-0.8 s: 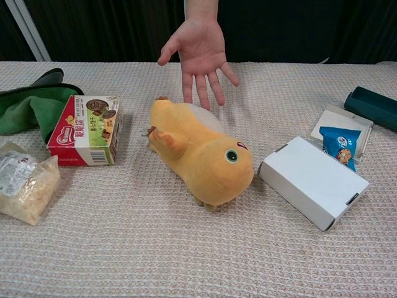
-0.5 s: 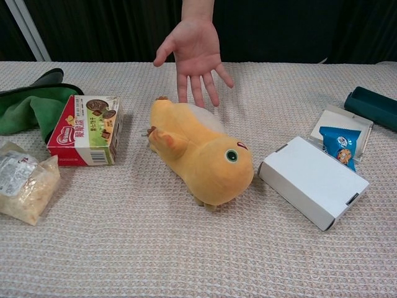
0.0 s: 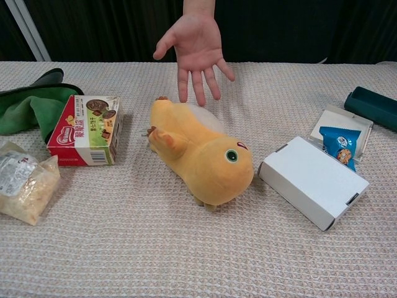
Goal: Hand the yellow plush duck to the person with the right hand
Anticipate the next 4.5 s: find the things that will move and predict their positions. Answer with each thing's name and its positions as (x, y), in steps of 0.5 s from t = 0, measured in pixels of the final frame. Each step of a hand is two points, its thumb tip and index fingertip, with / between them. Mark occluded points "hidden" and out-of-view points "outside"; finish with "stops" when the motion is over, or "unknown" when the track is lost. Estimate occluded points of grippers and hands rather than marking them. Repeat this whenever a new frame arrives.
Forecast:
yellow plush duck: (200, 151) (200, 151) (200, 151) (200, 151) (201, 152) (206, 146) (225, 74) (248, 1) (241, 19) (244, 24)
hand (human) on the left: (156, 58)/(183, 101) (154, 52)/(185, 98) (153, 55)/(188, 101) (154, 57)/(187, 103) (155, 58)/(187, 103) (156, 59)/(188, 103) (159, 60)/(190, 103) (163, 58)/(196, 99) (192, 31)/(232, 73) (206, 31)/(228, 76)
right hand (five-fingered robot): outside outside (339, 155)/(299, 63) (252, 196)/(205, 115) (238, 195)/(203, 139) (232, 182)/(207, 141) (248, 106)/(228, 65) (263, 25)/(248, 0) (252, 43)/(247, 0) (254, 49)/(247, 6)

